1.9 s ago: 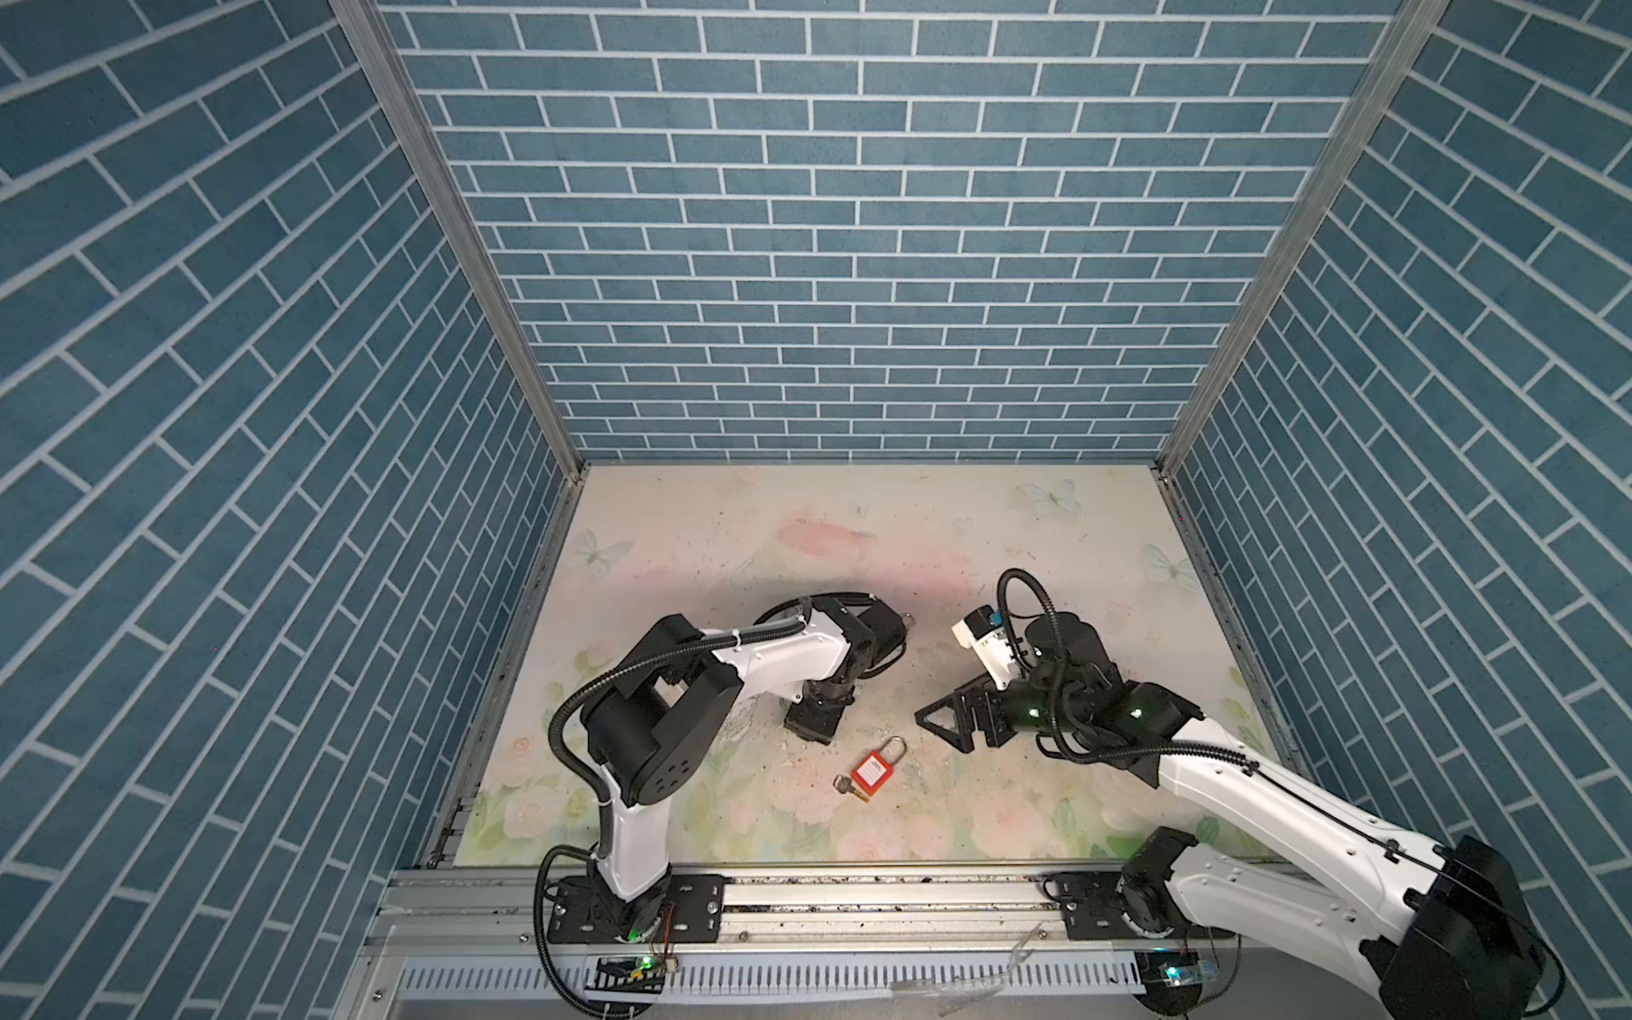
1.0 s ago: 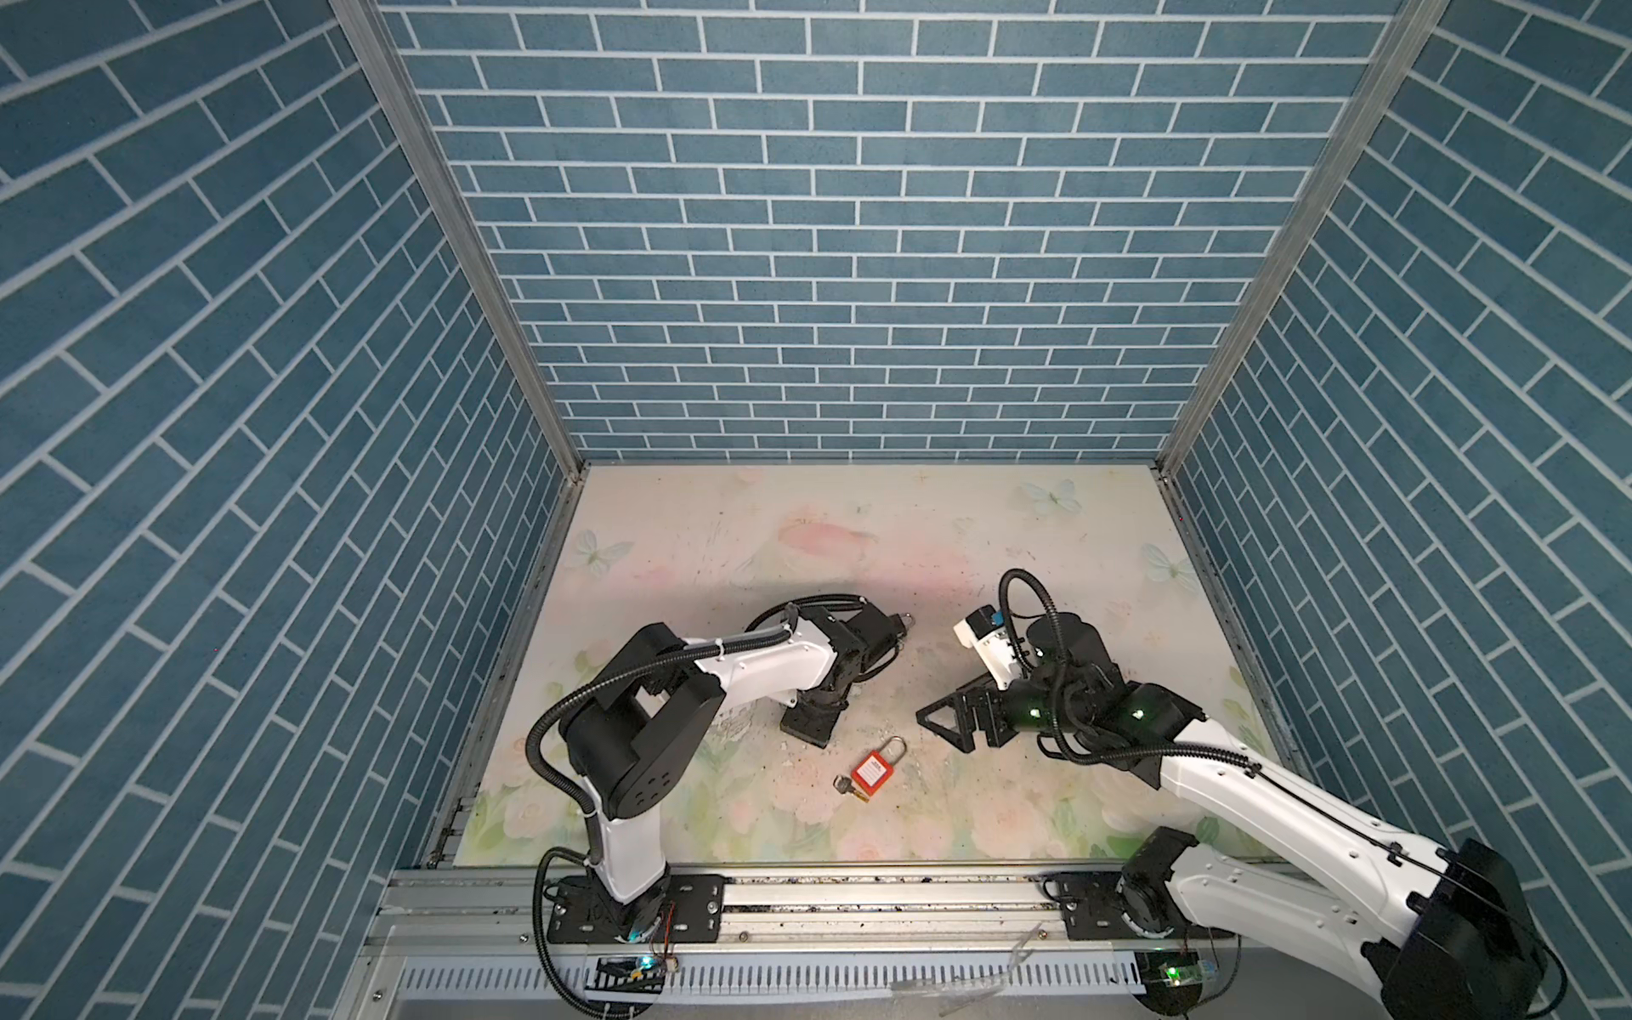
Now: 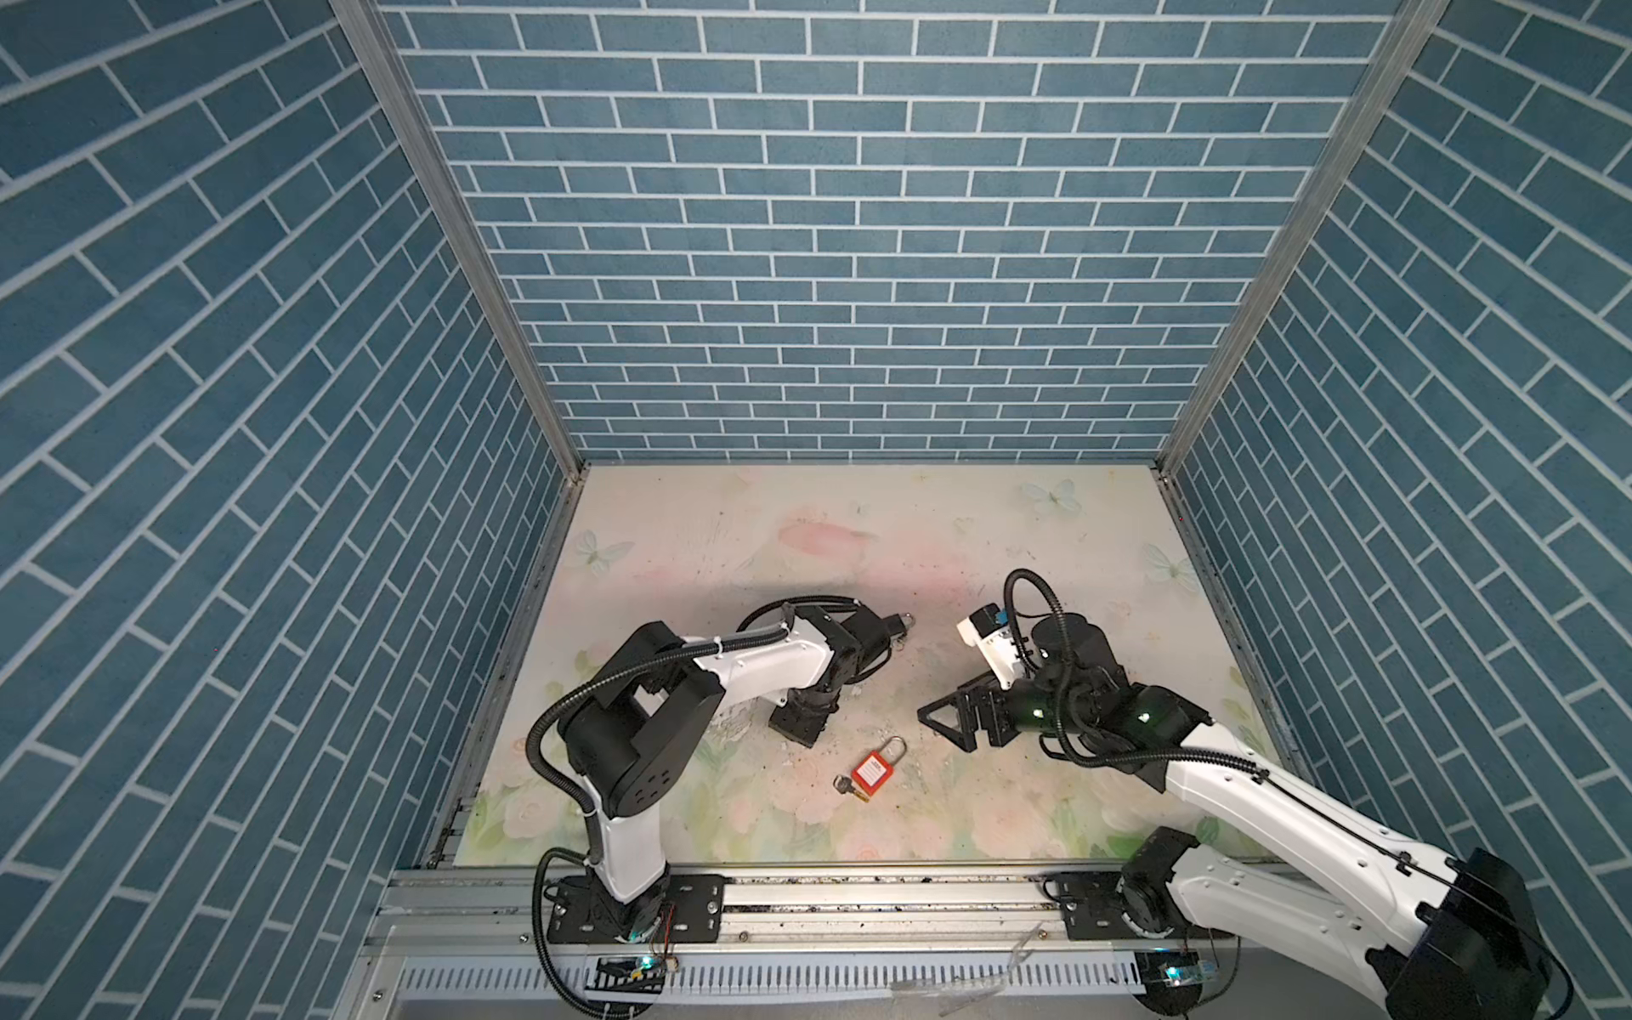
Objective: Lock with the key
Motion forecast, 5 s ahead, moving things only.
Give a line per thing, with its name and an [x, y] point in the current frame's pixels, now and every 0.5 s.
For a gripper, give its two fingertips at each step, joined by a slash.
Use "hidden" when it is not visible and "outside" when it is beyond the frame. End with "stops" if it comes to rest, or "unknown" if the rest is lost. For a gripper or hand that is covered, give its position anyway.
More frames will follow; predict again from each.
robot's left gripper: [789, 738]/[803, 710] [802, 742]/[818, 714] [800, 740]/[815, 713] [798, 735]/[809, 716] [809, 682]/[830, 675] [877, 623]/[896, 636] [903, 628]/[915, 650] [909, 634]/[919, 657] [910, 642]/[919, 666] [900, 636]/[908, 661] [893, 637]/[901, 663]
robot's right gripper: [920, 715]/[957, 693] [921, 713]/[958, 692] [925, 711]/[963, 689] [927, 710]/[965, 690] [932, 672]/[974, 653] [951, 651]/[990, 637] [948, 661]/[981, 652] [938, 644]/[967, 639] [938, 616]/[968, 611] [941, 622]/[963, 620] [928, 639]/[945, 638]

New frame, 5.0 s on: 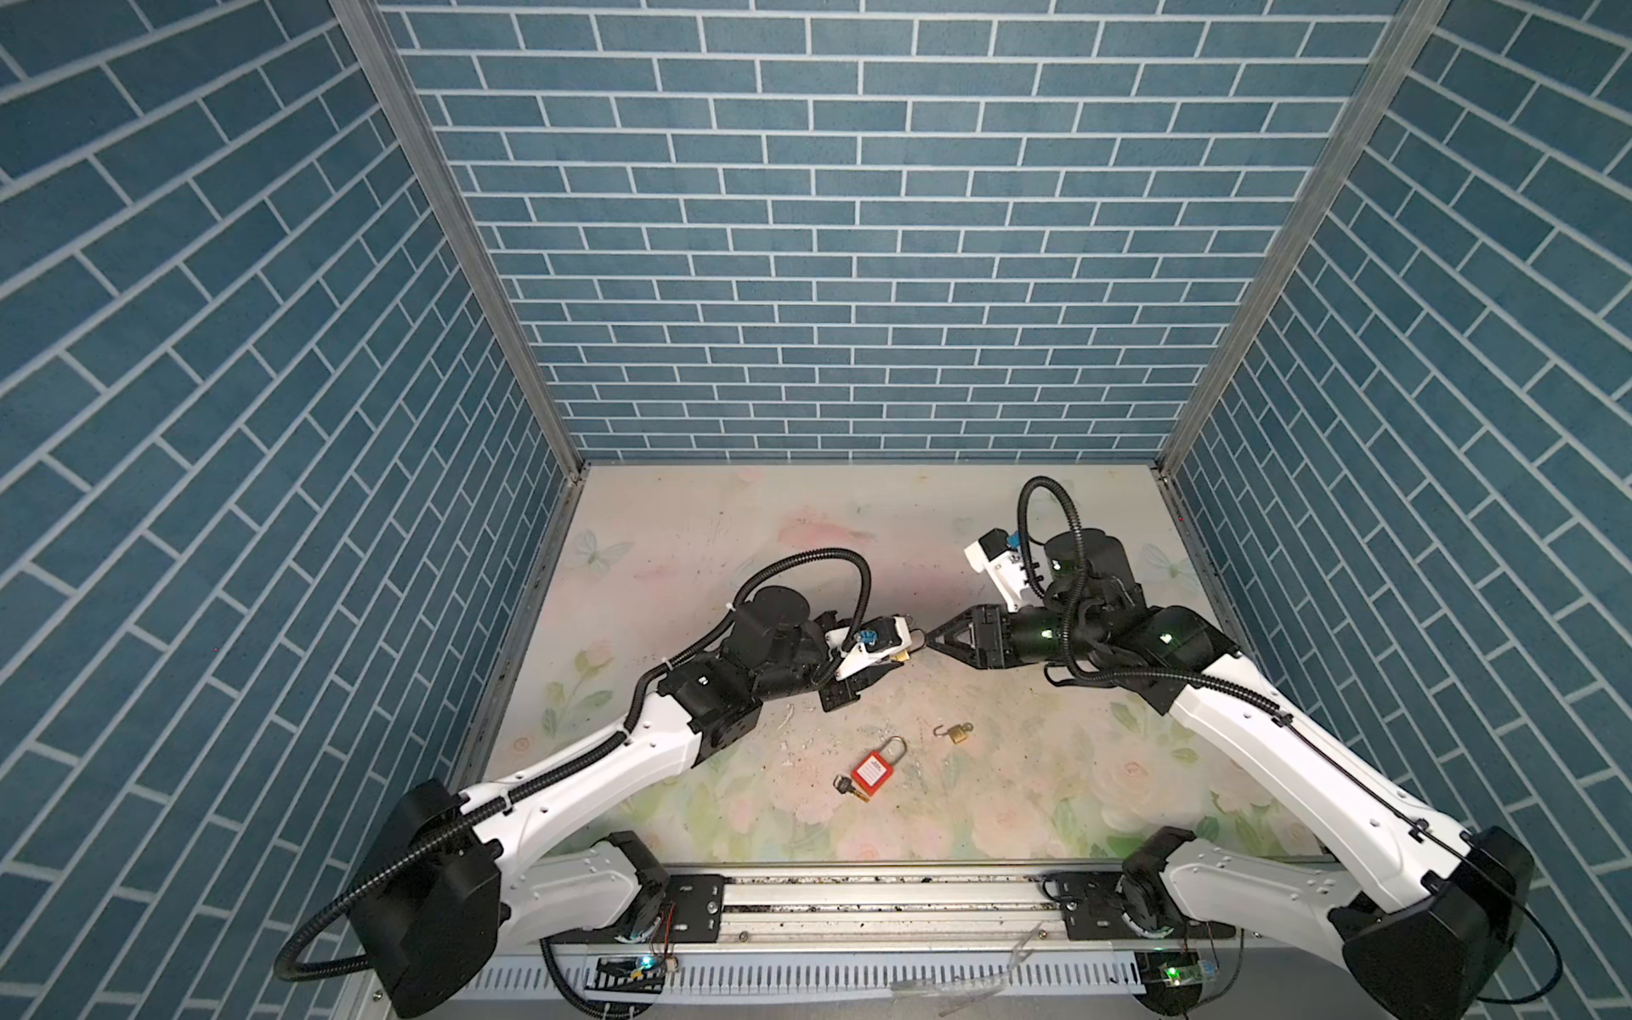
robot's right gripper: [928, 639]/[945, 638] [918, 643]/[929, 643] [920, 639]/[922, 639] [919, 639]/[921, 639] [916, 643]/[918, 643] [913, 643]/[915, 643] [905, 642]/[907, 642] [915, 623]/[924, 622] [937, 591]/[961, 585] [913, 633]/[928, 629] [912, 641]/[916, 640]

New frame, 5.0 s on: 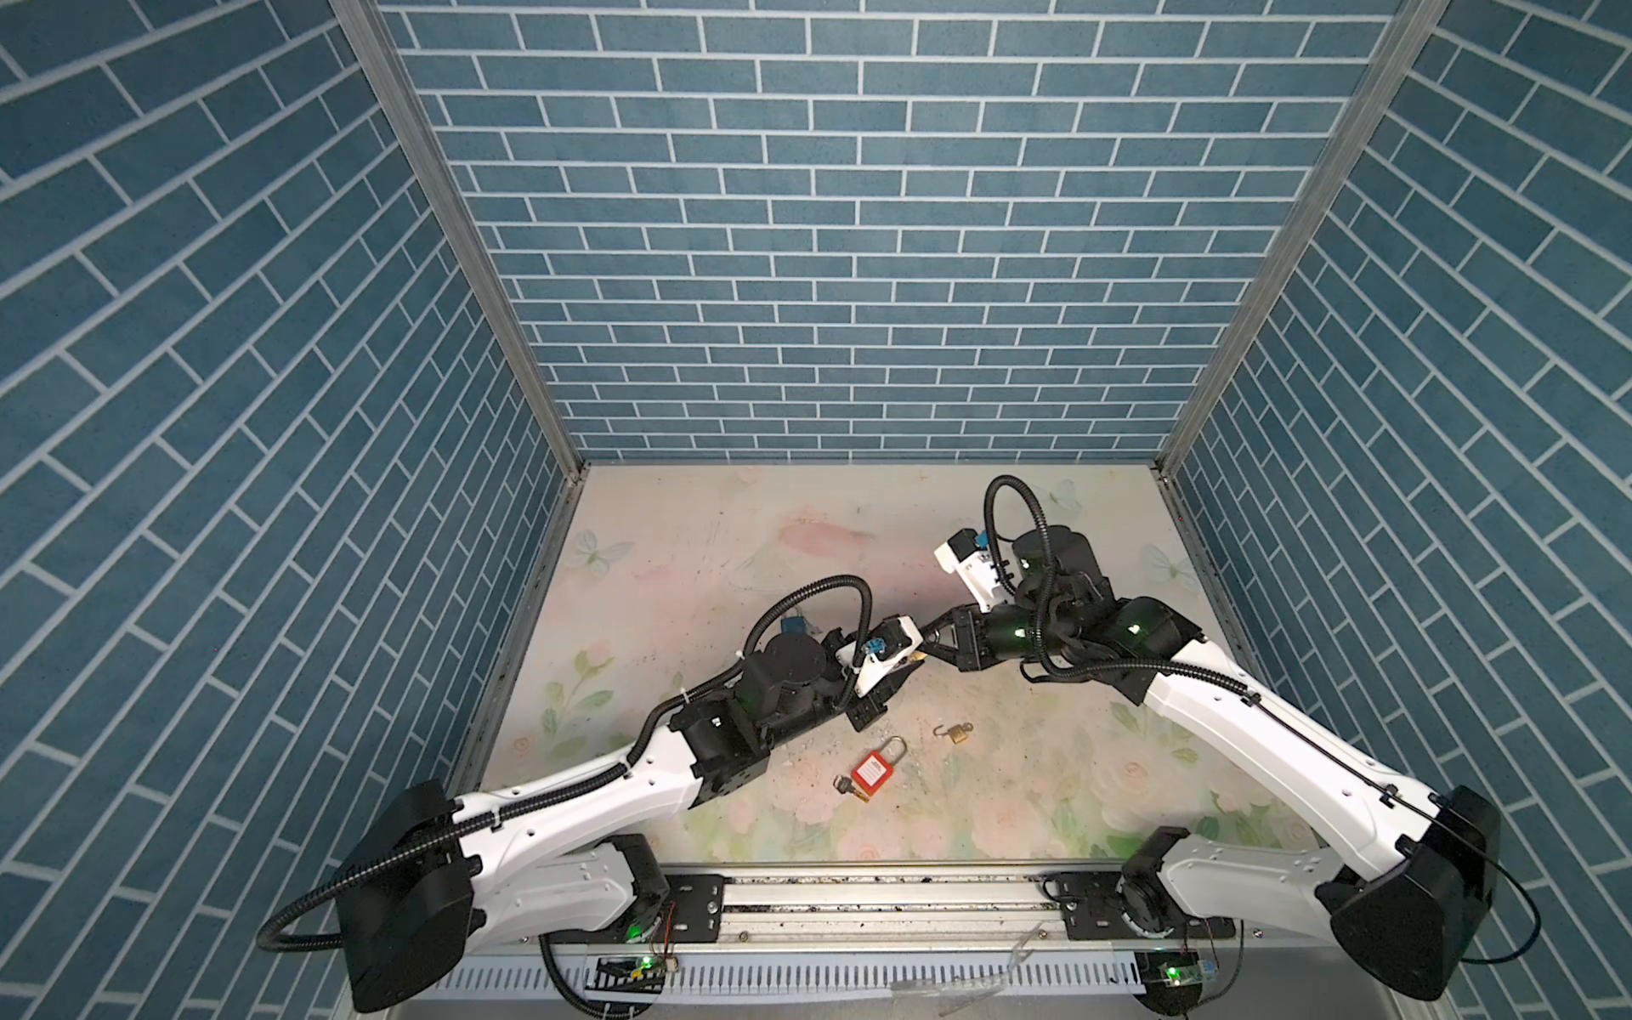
large brass padlock: [918, 650] [918, 645] hidden hidden [913, 635] hidden hidden [834, 635] stops
robot's left gripper: [907, 638]/[921, 662] [908, 633]/[922, 657] [912, 628]/[932, 659] [915, 632]/[931, 657] [911, 631]/[927, 655] [857, 602]/[879, 604] [829, 626]/[838, 610] [824, 625]/[831, 608] stops
robot's right gripper: [911, 641]/[916, 640] [913, 637]/[916, 636] [907, 643]/[911, 642] [910, 642]/[914, 642] [924, 621]/[947, 615] [960, 628]/[980, 621] [891, 656]/[907, 647] [853, 637]/[867, 629] [836, 635]/[847, 629] [832, 642]/[837, 639] [834, 639]/[835, 638]

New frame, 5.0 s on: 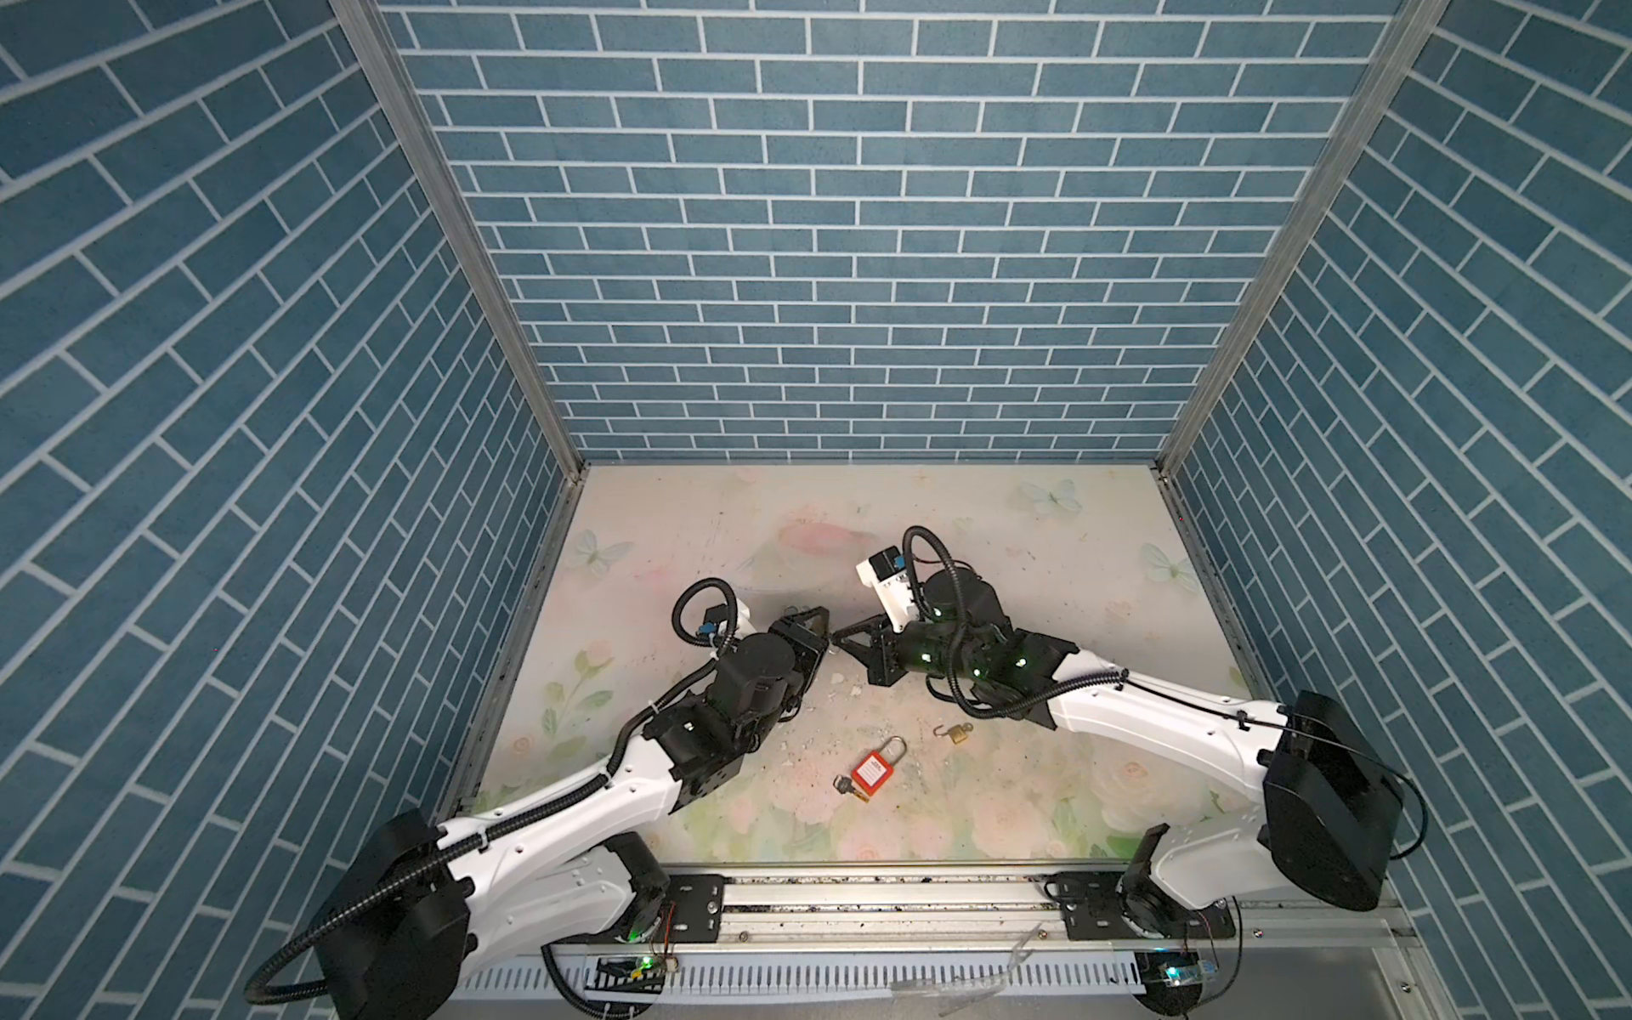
large brass padlock: [826, 635] [782, 605] [807, 605] [820, 615] [823, 619] stops
small silver key: [834, 637] [789, 608] [815, 608] [828, 618] stops
robot's left gripper: [815, 628]/[822, 610] [755, 592]/[760, 574] [802, 591]/[811, 572] [810, 609]/[821, 591] [815, 614]/[826, 595] stops

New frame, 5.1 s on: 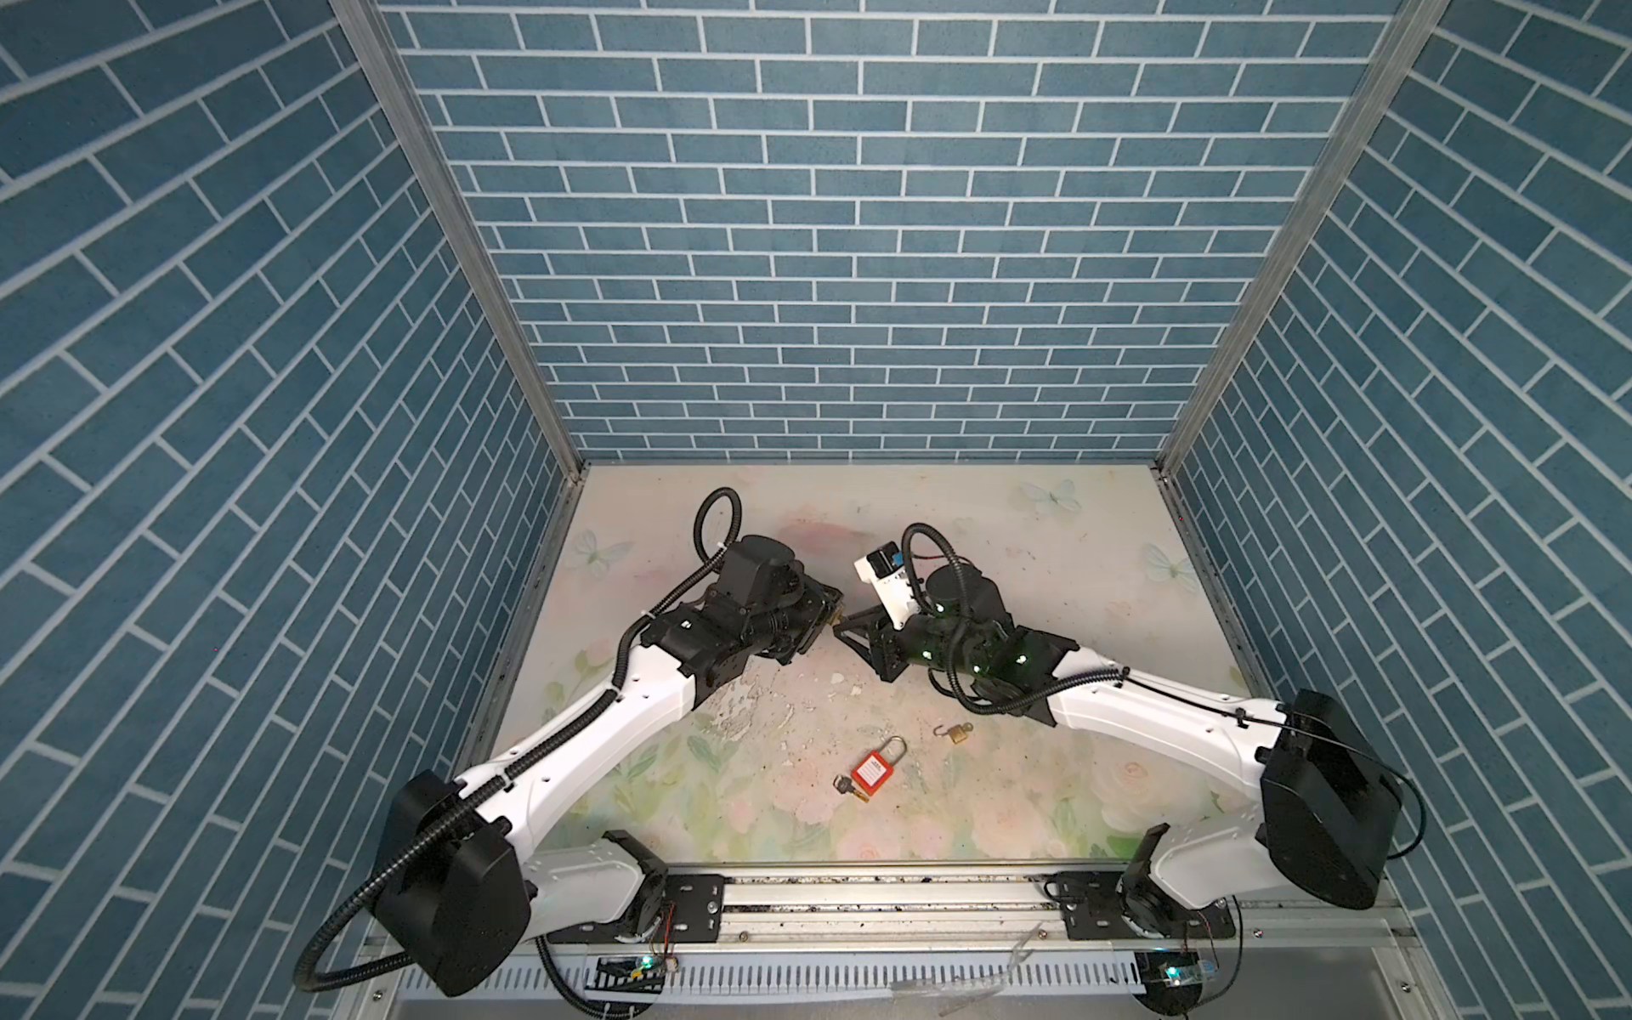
large brass padlock: [834, 617] [832, 615] [834, 617] hidden hidden hidden hidden hidden hidden [995, 666] [997, 666]
small silver key: [839, 622] [839, 620] [849, 622] [904, 619] [963, 623] [1040, 664] stops
robot's left gripper: [827, 613]/[839, 594] [823, 613]/[836, 594] [825, 617]/[837, 598] [776, 596]/[783, 574] [879, 596]/[898, 583] [962, 674]/[986, 674] [979, 665]/[1002, 665] [980, 675]/[1002, 676] [981, 673]/[1004, 673] [976, 659]/[1012, 660] [930, 569]/[977, 571]
robot's right gripper: [835, 629]/[843, 622] [841, 626]/[843, 624] [843, 629]/[844, 628] [883, 661]/[884, 661] [982, 630]/[983, 630] [1049, 679]/[1050, 679] stops

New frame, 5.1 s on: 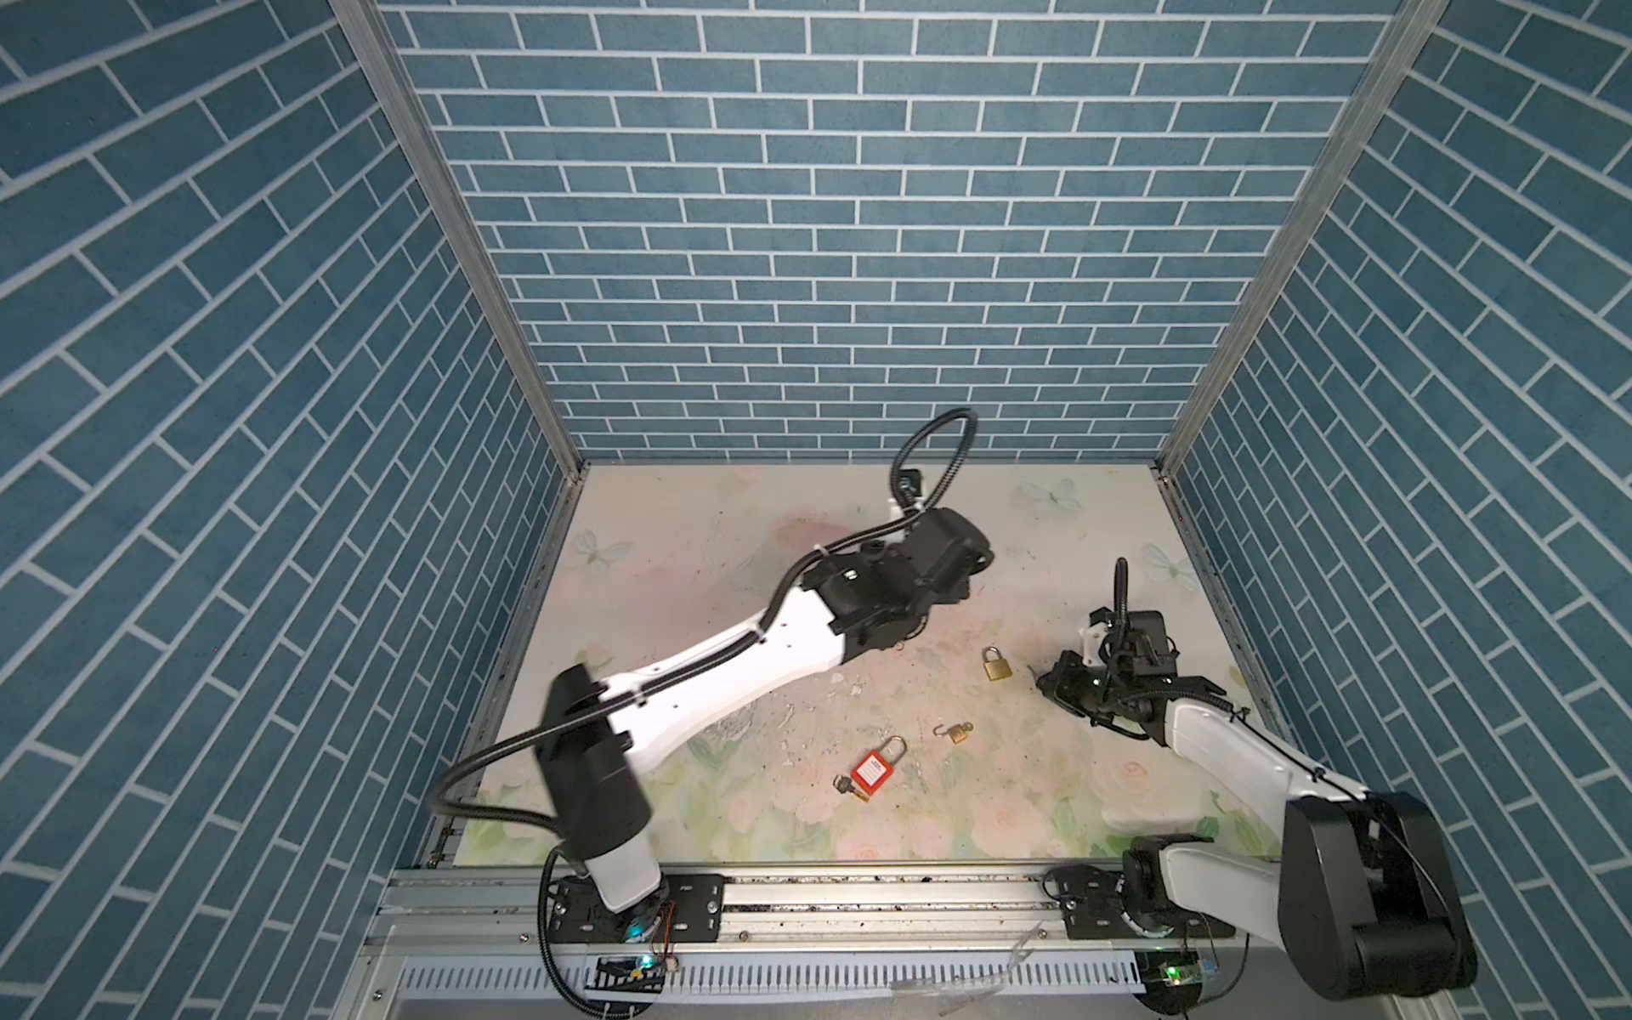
small brass padlock: [954, 732] [954, 732] [954, 732] [954, 732] [954, 732] hidden hidden hidden [928, 709] [928, 709] hidden
robot's left gripper: [892, 552]/[949, 551] [762, 589]/[822, 576] [751, 585]/[810, 570] [748, 624]/[801, 605] [760, 671]/[815, 655] [757, 673]/[812, 658] [755, 672]/[810, 657] [752, 673]/[808, 658] [769, 691]/[818, 675] [879, 710]/[921, 685] [925, 725]/[956, 704]
robot's right gripper: [1040, 683]/[1041, 683] [1020, 663]/[1023, 665] [1013, 652]/[1031, 661] [967, 654]/[992, 652] [945, 733]/[972, 726] [938, 741]/[969, 737] [926, 745]/[954, 741] [909, 734]/[935, 732] [919, 676]/[946, 675] [1012, 663]/[1063, 681] [1028, 657]/[1075, 672]

